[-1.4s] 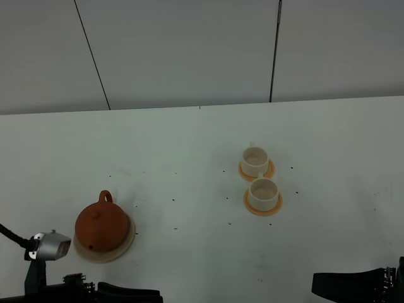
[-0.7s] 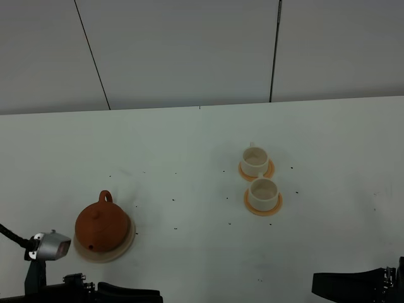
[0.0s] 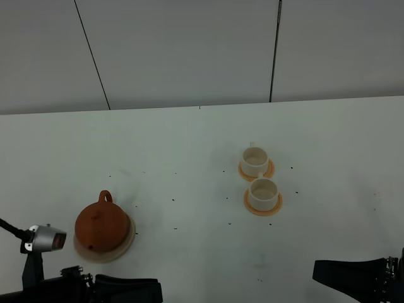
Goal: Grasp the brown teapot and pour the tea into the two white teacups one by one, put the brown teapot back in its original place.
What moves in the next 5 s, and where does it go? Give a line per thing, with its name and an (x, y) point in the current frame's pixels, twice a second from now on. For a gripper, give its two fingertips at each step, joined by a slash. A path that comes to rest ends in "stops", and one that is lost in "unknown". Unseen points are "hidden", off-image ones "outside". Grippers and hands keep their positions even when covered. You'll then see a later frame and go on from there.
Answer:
left gripper: (161, 293)/(157, 287) (156, 257)/(153, 252) (152, 220)/(150, 217) (134, 196)/(134, 193) (99, 203)/(101, 199) (98, 203)/(99, 200) (97, 204)/(99, 200) (97, 205)/(99, 201) (81, 195)/(90, 191) (62, 183)/(80, 179) (81, 181)/(100, 180)

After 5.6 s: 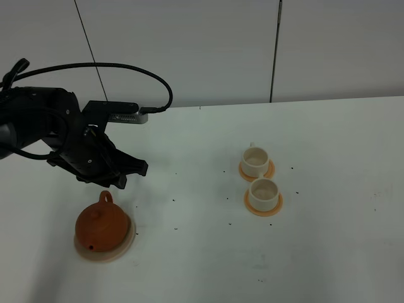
left gripper: (106, 185)/(122, 186) (108, 189)/(124, 190) (110, 193)/(126, 195) (106, 196)/(122, 197) (98, 198)/(115, 199) (95, 198)/(112, 198) (87, 192)/(105, 193) (78, 186)/(98, 188) (67, 189)/(96, 191) (70, 186)/(99, 187) (73, 192)/(101, 193)

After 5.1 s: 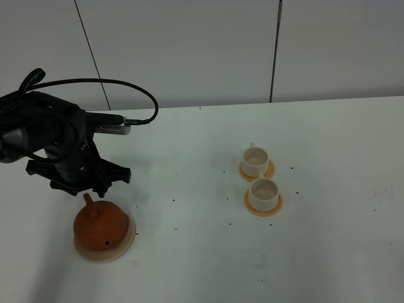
brown clay teapot: (100, 224) (98, 222) (98, 226) (97, 230) stops
left gripper: (73, 194)/(102, 195) (56, 199)/(84, 199) (51, 207)/(80, 208) (46, 215)/(75, 216) (46, 221)/(75, 223) (65, 219)/(90, 224) (72, 222)/(87, 222) (74, 228)/(74, 218) (65, 234)/(65, 221) (59, 243)/(61, 229) (55, 242)/(57, 228)

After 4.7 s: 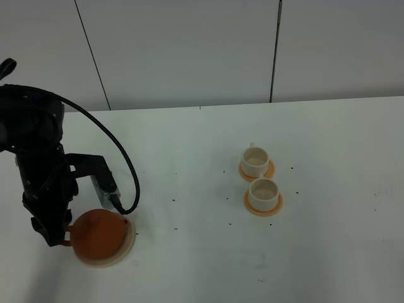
brown clay teapot: (97, 234) (97, 234) (97, 234) (98, 233) (99, 232) (100, 230) (101, 230) (101, 230) (101, 230) (99, 221) (107, 216)
left gripper: (57, 245)/(60, 230) (53, 241)/(56, 227) (61, 243)/(63, 230) (62, 244)/(64, 234) (63, 244)/(65, 237) (63, 245)/(64, 240) (62, 242)/(63, 238) (61, 241)/(62, 237) (62, 241)/(63, 236) (59, 233)/(60, 229) (68, 229)/(68, 225)

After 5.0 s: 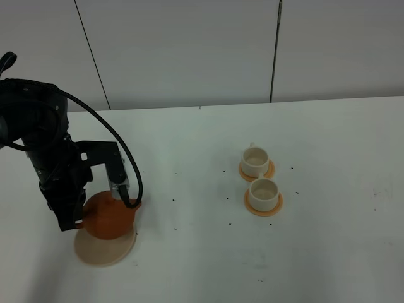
brown clay teapot: (108, 215) (120, 203) (131, 192) (135, 183) (145, 177) (179, 164) (204, 153) (206, 151) (208, 148) (207, 149) (209, 145)
left gripper: (69, 229)/(69, 225) (86, 221)/(85, 217) (100, 213)/(99, 208) (107, 207)/(106, 202) (115, 203)/(114, 198) (150, 192)/(149, 187) (181, 178)/(179, 174) (184, 176)/(183, 171) (186, 174)/(185, 169) (182, 174)/(182, 170) (182, 171)/(183, 167)

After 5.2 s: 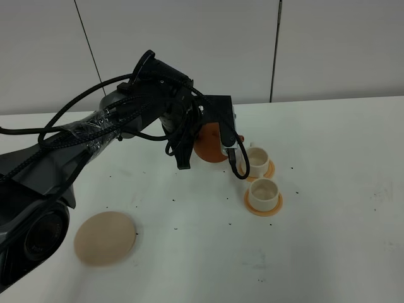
brown clay teapot: (212, 141) (213, 143) (213, 141) (212, 140) (219, 134) (220, 138) (222, 136) stops
left gripper: (184, 168)/(185, 163) (181, 167)/(182, 162) (180, 165)/(181, 161) (179, 164)/(181, 160) (184, 160)/(186, 155) (185, 162)/(187, 158) (186, 160)/(188, 156) (186, 159)/(188, 154) (185, 158)/(187, 153) (184, 156)/(185, 151) (183, 154)/(185, 150)

